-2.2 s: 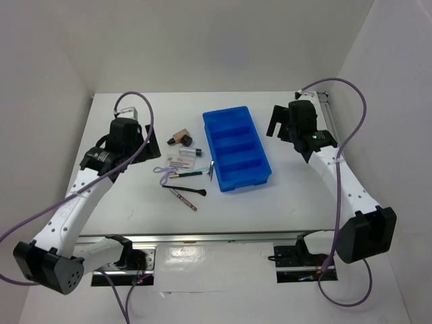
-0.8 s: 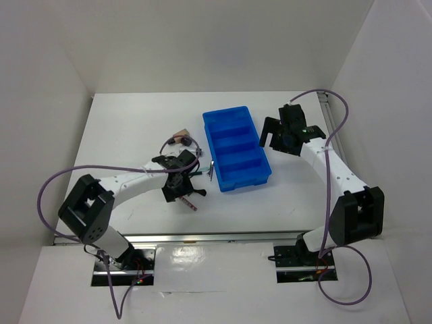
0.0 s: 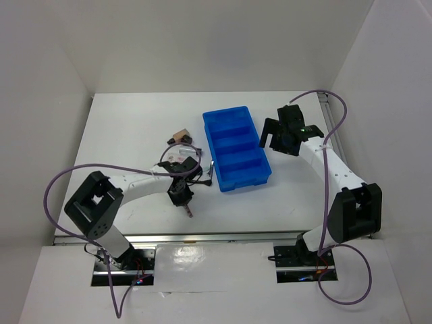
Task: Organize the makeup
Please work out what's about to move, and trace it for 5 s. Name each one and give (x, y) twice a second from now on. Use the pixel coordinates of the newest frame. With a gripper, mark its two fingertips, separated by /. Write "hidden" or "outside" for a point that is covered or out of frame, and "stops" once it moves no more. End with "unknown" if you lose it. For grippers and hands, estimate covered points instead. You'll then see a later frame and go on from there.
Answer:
red patterned lip pencil: (184, 203) (190, 179) (213, 159) (239, 141) (240, 146) (240, 153) (240, 157) stops
robot's left gripper: (183, 204)/(186, 202) (184, 182)/(187, 180) (225, 142)/(228, 142) (239, 141)/(241, 142) (240, 148)/(242, 150) (232, 148)/(244, 159) (199, 139)/(206, 140) (180, 172)/(191, 168) (182, 169)/(192, 165) (186, 175)/(193, 172) (187, 180)/(194, 176)
robot's right gripper: (262, 145)/(284, 151) (262, 146)/(284, 151) (268, 145)/(290, 153) (278, 150)/(301, 160) (281, 152)/(304, 162) (280, 152)/(303, 162) (278, 152)/(301, 162) (275, 154)/(297, 164) stops

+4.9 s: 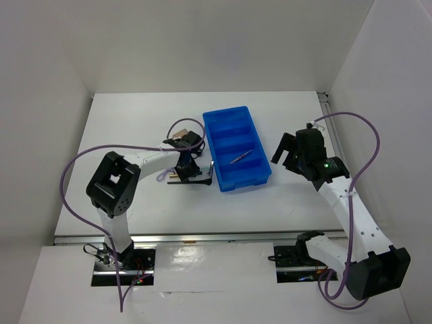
black makeup brush: (190, 182) (190, 184) (190, 184) (190, 184) (187, 185) (189, 185) (205, 153) (232, 144) (239, 148) (238, 159) (239, 159)
robot's left gripper: (188, 179)/(194, 176) (187, 174)/(196, 169) (185, 168)/(199, 173) (184, 177)/(194, 183) (185, 183)/(192, 186) (188, 190)/(188, 190) (213, 144)/(213, 144) (242, 141)/(242, 141) (241, 142)/(242, 143) (233, 135)/(248, 149) (186, 170)/(200, 179)
robot's right gripper: (274, 157)/(296, 167) (274, 157)/(296, 167) (273, 159)/(295, 168) (274, 157)/(296, 167) (274, 157)/(296, 167) (274, 157)/(296, 167) (277, 158)/(300, 168) (287, 159)/(309, 172) (287, 160)/(309, 173) (286, 161)/(308, 173) (282, 161)/(304, 172)

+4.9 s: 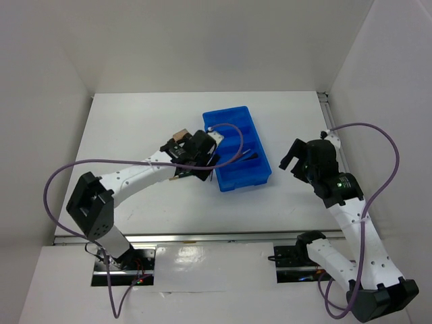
dark green pencil with gold cap: (185, 175) (185, 175) (185, 175) (187, 178) (188, 181) (189, 184) (199, 172) (220, 143) (234, 149) (240, 155) (239, 149)
robot's left gripper: (190, 163)/(205, 173) (183, 170)/(198, 177) (185, 171)/(195, 176) (184, 176)/(192, 179) (185, 179)/(191, 181) (187, 183)/(193, 185) (188, 186)/(188, 186) (221, 141)/(221, 141) (235, 151)/(235, 151) (240, 156)/(240, 156) (239, 149)/(239, 149)
robot's right gripper: (282, 160)/(305, 172) (281, 161)/(303, 172) (279, 161)/(301, 172) (278, 161)/(300, 172) (278, 161)/(300, 171) (278, 161)/(300, 172) (278, 160)/(300, 170) (277, 143)/(299, 154) (281, 144)/(303, 157) (279, 149)/(301, 161) (280, 150)/(302, 163)

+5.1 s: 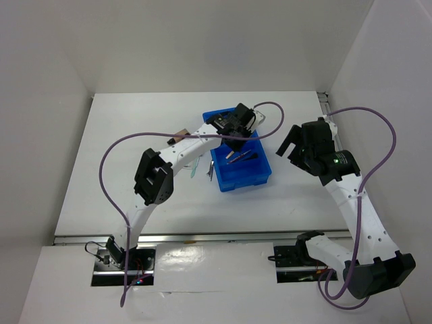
dark green pencil with gold cap: (239, 147) (235, 158) stops
small black round jar: (188, 138) (188, 138) (188, 138) (188, 138) (188, 138) (188, 138) (188, 138) (190, 134) (187, 118) hidden hidden
robot's left gripper: (238, 148)/(238, 148) (229, 143)/(242, 154) (209, 126)/(219, 129) (178, 147)/(193, 143) (175, 140)/(191, 133) (179, 139)/(195, 132) (182, 144)/(196, 138) (186, 142)/(197, 138) (182, 120)/(194, 116) (203, 111)/(215, 107) (220, 118)/(231, 115)

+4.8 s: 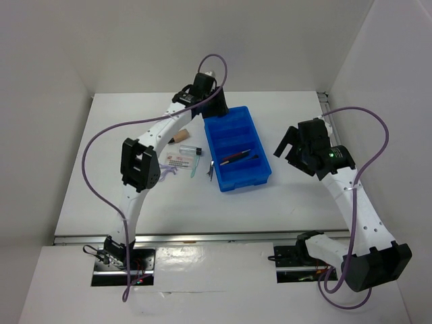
beige foundation bottle: (179, 136) (179, 136) (179, 136) (179, 136) (179, 136) (178, 136) (179, 125) (187, 109) (212, 109) (226, 116) (219, 124)
robot's left gripper: (216, 115)/(228, 112) (218, 117)/(234, 113) (209, 113)/(222, 111) (172, 124)/(191, 124) (171, 131)/(188, 134) (172, 133)/(183, 136) (172, 131)/(180, 132) (183, 104)/(191, 105) (217, 105)/(222, 104) (225, 114)/(230, 114) (222, 109)/(233, 109)

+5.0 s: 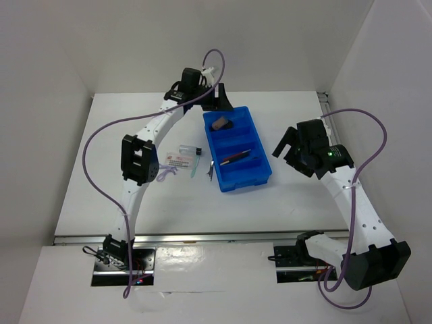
clear bottle with black cap: (190, 151) (190, 151) (190, 151) (190, 151) (190, 151) (189, 148) (190, 141) (202, 113) (226, 101) (231, 106) (236, 110)
robot's left gripper: (222, 110)/(233, 109) (206, 110)/(206, 110) (174, 146)/(190, 144) (178, 156)/(193, 150) (184, 156)/(200, 146) (186, 153)/(196, 146) (189, 146)/(196, 141) (199, 105)/(207, 104) (227, 107)/(234, 110) (228, 108)/(236, 112) (226, 106)/(238, 113)
robot's right gripper: (275, 154)/(296, 167) (275, 154)/(297, 167) (274, 155)/(295, 169) (274, 155)/(295, 169) (274, 156)/(295, 170) (274, 157)/(295, 170) (274, 157)/(295, 170) (274, 159)/(295, 172) (274, 162)/(295, 175) (279, 164)/(300, 177) (279, 166)/(300, 179)

